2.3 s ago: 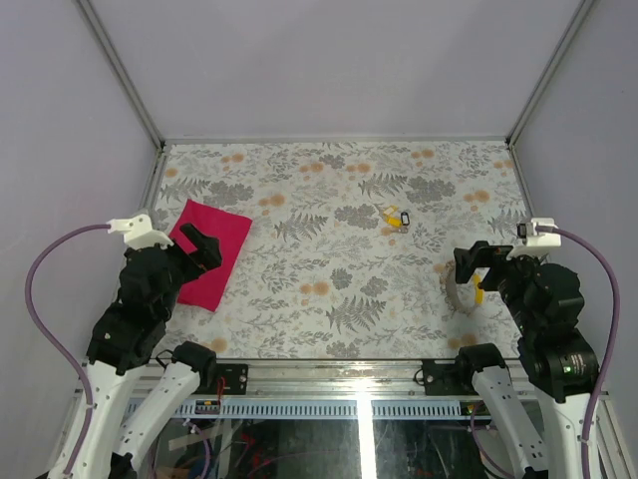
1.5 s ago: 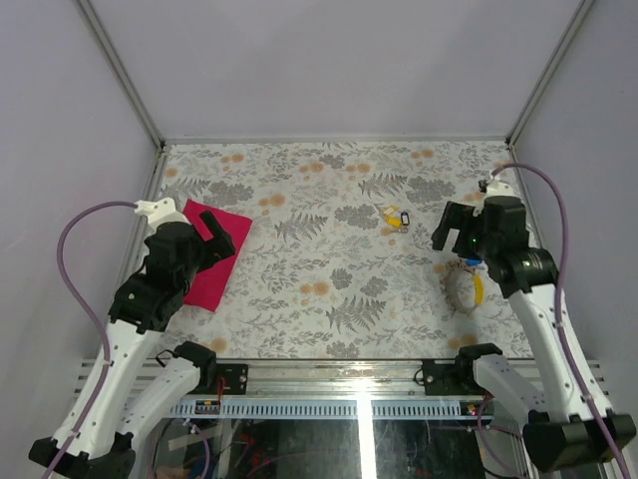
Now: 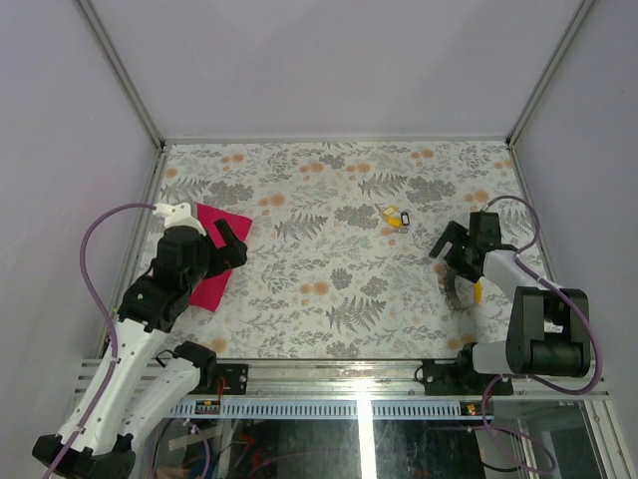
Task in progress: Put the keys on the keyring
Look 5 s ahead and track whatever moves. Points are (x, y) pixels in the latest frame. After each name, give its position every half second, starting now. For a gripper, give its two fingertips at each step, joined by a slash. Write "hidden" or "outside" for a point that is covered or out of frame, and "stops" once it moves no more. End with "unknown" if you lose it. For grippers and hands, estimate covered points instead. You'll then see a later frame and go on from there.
large metal keyring with yellow grip and tags: (463, 285) (409, 289) (376, 296) (371, 297) (371, 297) (371, 297) (371, 297) (368, 293) (365, 287) stops
robot's left gripper: (210, 257)/(245, 245) (211, 257)/(246, 246) (212, 257)/(247, 246) (216, 257)/(250, 247) (217, 258)/(251, 247) (218, 258)/(252, 247) (218, 257)/(252, 247) (222, 256)/(256, 247) (248, 239)/(274, 238) (289, 241)/(308, 251) (343, 256)/(365, 277)
robot's right gripper: (431, 257)/(456, 273) (371, 280)/(396, 286) (341, 289)/(366, 282) (374, 284)/(391, 276) (398, 278)/(414, 276) (393, 287)/(408, 286) (396, 289)/(399, 289) (394, 276)/(394, 276) (376, 271)/(376, 271) (368, 257)/(368, 257) (379, 247)/(379, 247)

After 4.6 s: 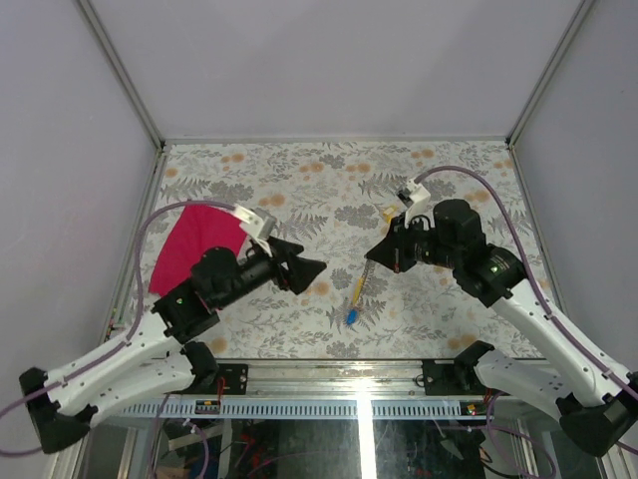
large metal keyring with yellow grip and tags: (361, 286) (368, 284) (376, 282) (380, 282) (374, 284) (368, 287) (359, 298) (347, 295) (339, 301) (323, 291) (321, 304)
robot's left gripper: (306, 249)/(325, 263) (353, 257)/(375, 279) (371, 254)/(385, 265) (379, 255)/(388, 263) (383, 259)/(384, 259) (381, 269)/(381, 269) (372, 286)/(373, 286) (353, 281)/(353, 281) (357, 293)/(357, 293) (336, 269)/(336, 269) (331, 293)/(331, 293)
robot's right gripper: (369, 255)/(369, 255) (382, 248)/(382, 248) (388, 249)/(388, 249) (386, 251)/(386, 251) (388, 254)/(388, 254) (385, 258)/(387, 257) (388, 265)/(394, 256) (410, 255)/(421, 241) (409, 250)/(422, 236) (406, 253)/(420, 239) (398, 259)/(412, 243)

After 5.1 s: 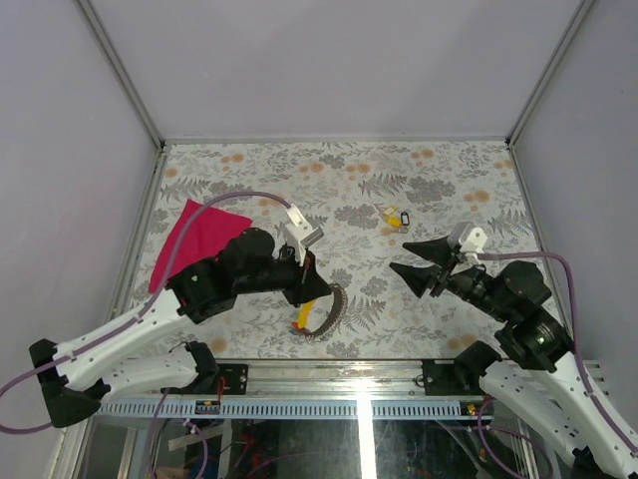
large metal keyring with yellow grip and tags: (322, 310) (326, 294) (326, 302) (322, 302) stops
robot's left gripper: (332, 291)/(332, 291) (337, 277)/(337, 277) (336, 292)/(336, 293) (330, 288)/(330, 289) (329, 292)/(329, 292) stops
robot's right gripper: (390, 263)/(403, 244) (378, 269)/(386, 249) (373, 268)/(378, 250) (353, 276)/(354, 263) (343, 283)/(344, 271) (340, 289)/(341, 277) (341, 287)/(341, 279) (344, 284)/(345, 274) (347, 289)/(347, 277) (342, 291)/(342, 280) (340, 293)/(340, 285)

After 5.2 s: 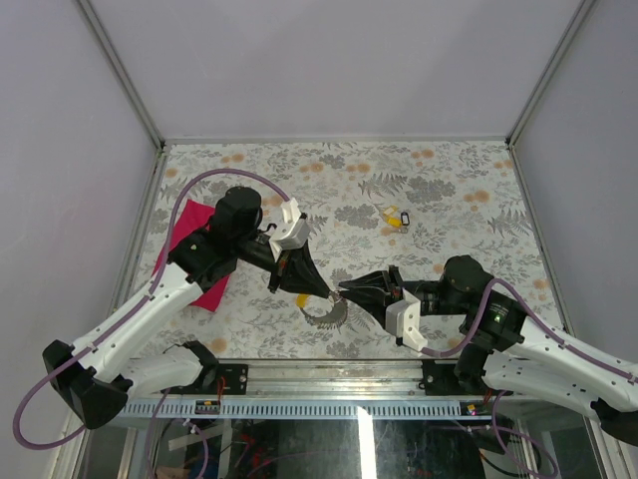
robot's right gripper: (340, 292)/(340, 286) (340, 292)/(340, 289) (340, 295)/(339, 289) (340, 295)/(339, 289) (341, 297)/(340, 290) (338, 297)/(337, 291) (337, 303)/(336, 296) (337, 310)/(335, 301) (337, 318)/(335, 310) (343, 311)/(340, 295) (340, 309)/(337, 296)

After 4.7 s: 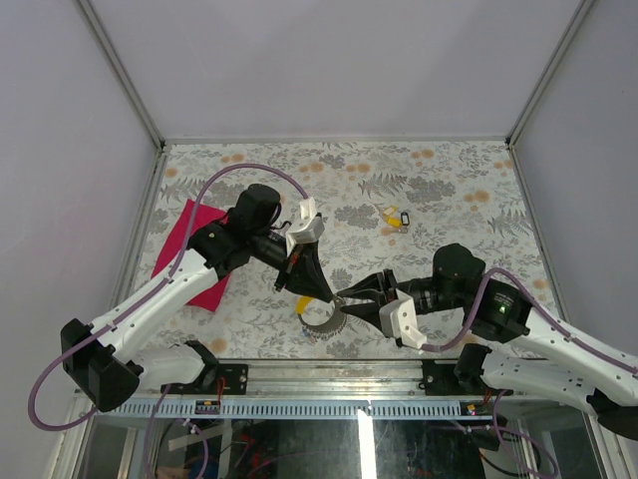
large metal keyring with yellow grip and tags: (321, 313) (321, 313) (322, 312) (322, 311) (323, 310) (323, 309) (322, 309) (327, 310) (334, 310) (351, 298) (349, 301)
robot's left gripper: (332, 298)/(332, 298) (332, 297)/(332, 298) (333, 297)/(332, 297) (333, 296)/(333, 297) (333, 295)/(333, 296) (333, 296)/(333, 296) (332, 295)/(332, 296) (333, 292)/(332, 296) (336, 285)/(334, 290) (344, 283)/(340, 294) (344, 279)/(342, 289)
robot's right gripper: (341, 308)/(338, 295) (340, 307)/(338, 295) (339, 303)/(338, 294) (339, 299)/(338, 292) (341, 296)/(340, 291) (342, 297)/(341, 291) (340, 295)/(340, 295) (344, 293)/(344, 293) (348, 290)/(348, 290) (349, 287)/(349, 287) (351, 285)/(351, 285)

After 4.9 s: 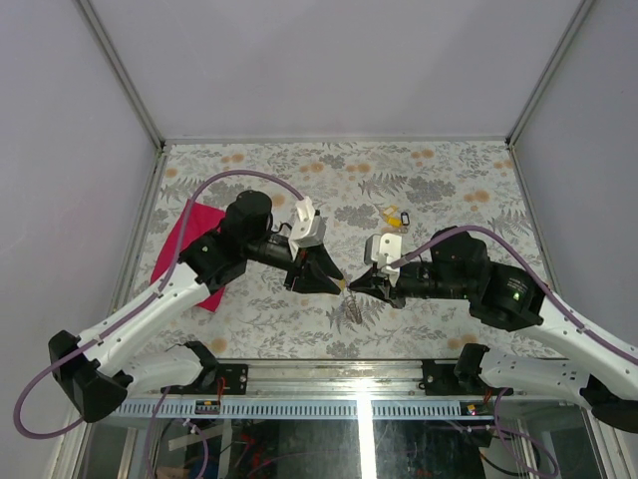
robot's left gripper: (344, 280)/(342, 290) (347, 277)/(345, 287) (350, 282)/(347, 293) (350, 290)/(350, 290) (350, 290)/(350, 291) (349, 290)/(349, 291) (349, 294)/(348, 294) (348, 295)/(347, 296) (347, 295)/(347, 296) (344, 289)/(341, 297) (345, 282)/(343, 290)
robot's right gripper: (351, 286)/(351, 286) (350, 285)/(350, 285) (350, 285)/(350, 285) (350, 285)/(350, 285) (361, 286)/(363, 276) (361, 287)/(364, 275) (356, 290)/(359, 277) (352, 296)/(354, 284) (348, 292)/(348, 292) stops

